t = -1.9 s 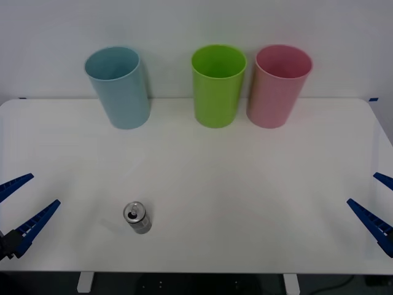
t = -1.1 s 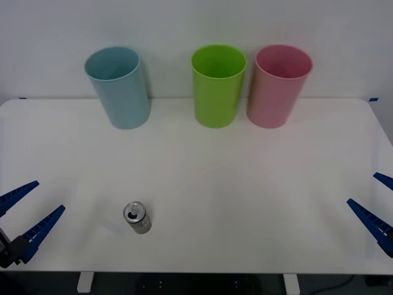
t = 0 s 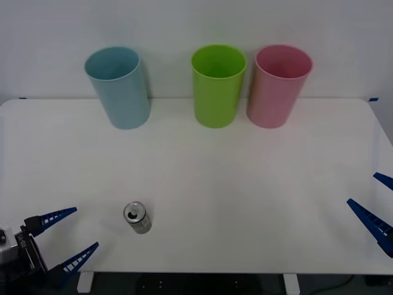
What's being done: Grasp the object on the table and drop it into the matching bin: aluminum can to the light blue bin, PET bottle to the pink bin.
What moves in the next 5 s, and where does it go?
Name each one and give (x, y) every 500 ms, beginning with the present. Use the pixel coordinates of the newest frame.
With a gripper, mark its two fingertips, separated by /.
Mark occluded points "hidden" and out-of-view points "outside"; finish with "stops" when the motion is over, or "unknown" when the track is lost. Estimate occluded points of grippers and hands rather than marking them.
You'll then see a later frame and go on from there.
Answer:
silver aluminum can: (138, 218) (138, 218) (138, 218) (138, 218) (138, 218) (136, 217) (137, 214) (136, 209) (131, 190) (115, 166) (93, 137)
robot's left gripper: (94, 241)/(74, 210) (112, 241)/(93, 209) (127, 236)/(109, 205) (145, 231)/(125, 201) (156, 226)/(137, 196) (156, 223)/(140, 197) (148, 210)/(146, 207) (147, 204)/(145, 202) (142, 184)/(140, 183) (124, 160)/(123, 159) (103, 132)/(101, 131)

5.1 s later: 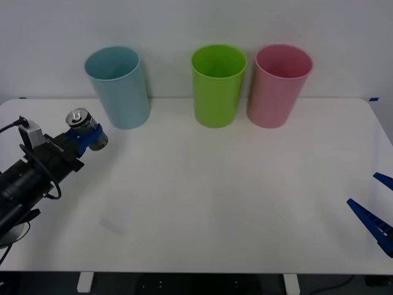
silver aluminum can: (87, 129) (72, 94) (62, 64) (67, 43) (80, 33) (90, 27) hidden hidden hidden hidden hidden
robot's left gripper: (96, 122)/(94, 121) (82, 86)/(80, 85) (69, 55)/(67, 55) (73, 32)/(71, 32) (90, 26)/(88, 26) (99, 19)/(97, 18) (102, 19)/(97, 19) (116, 19)/(85, 18) (117, 18)/(85, 17) (119, 26)/(88, 23) (105, 49)/(76, 44)

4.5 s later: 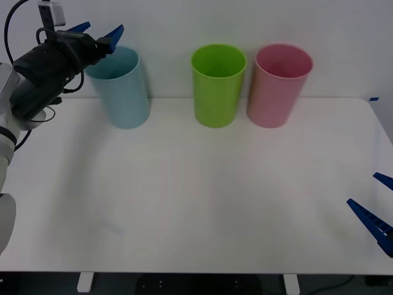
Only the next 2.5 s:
robot's left gripper: (118, 27)/(87, 24) (104, 51)/(75, 46) (88, 95)/(60, 83) (79, 134)/(52, 115) (69, 166)/(42, 140) (61, 178)/(33, 151)

